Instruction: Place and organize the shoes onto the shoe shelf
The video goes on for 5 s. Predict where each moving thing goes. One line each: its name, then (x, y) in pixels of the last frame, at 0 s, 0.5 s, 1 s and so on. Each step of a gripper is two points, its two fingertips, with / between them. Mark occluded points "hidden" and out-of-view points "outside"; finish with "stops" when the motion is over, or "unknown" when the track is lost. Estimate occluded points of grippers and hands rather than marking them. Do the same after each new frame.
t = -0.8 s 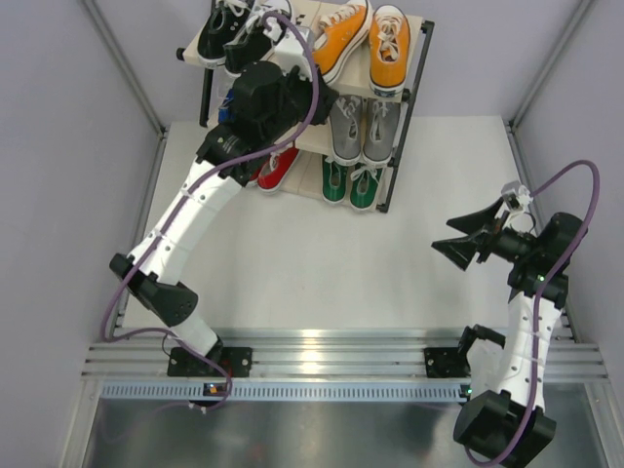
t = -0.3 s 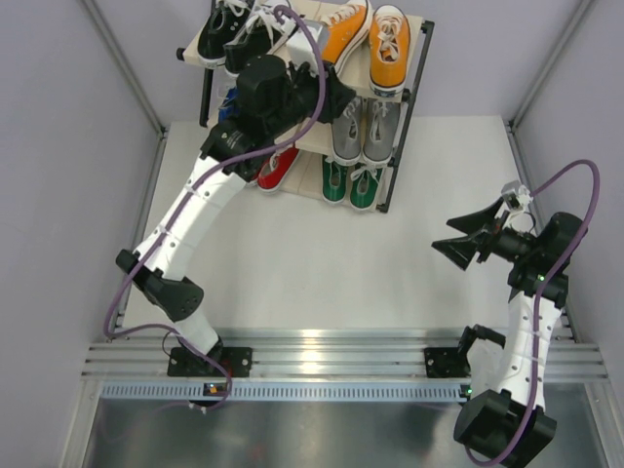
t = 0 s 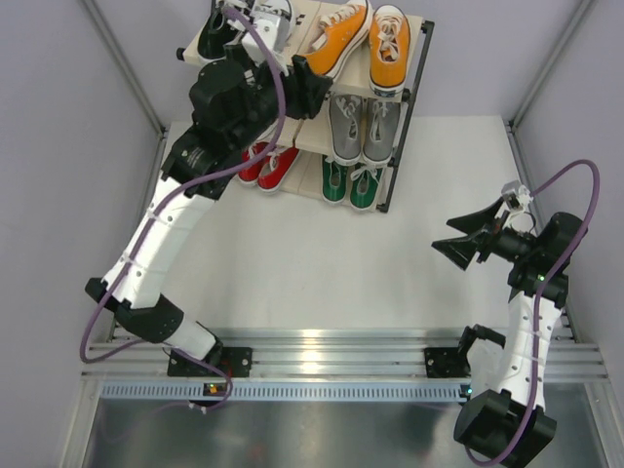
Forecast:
robot's left gripper: (308, 72)/(330, 79) (303, 67)/(331, 73) (316, 64)/(337, 70) (326, 65)/(348, 72) (334, 62)/(351, 67) (334, 61)/(363, 75) (334, 65)/(365, 79) (291, 80)/(329, 95) (245, 223)/(279, 235) (219, 234)/(255, 240) (212, 234)/(249, 238)
robot's right gripper: (434, 241)/(448, 221) (434, 241)/(448, 220) (434, 241)/(448, 220) (434, 241)/(448, 220) (434, 241)/(448, 220) (434, 241)/(448, 220) (434, 241)/(448, 220) (433, 242)/(448, 221) (442, 235)/(469, 219) (477, 218)/(517, 218) (499, 212)/(539, 224)

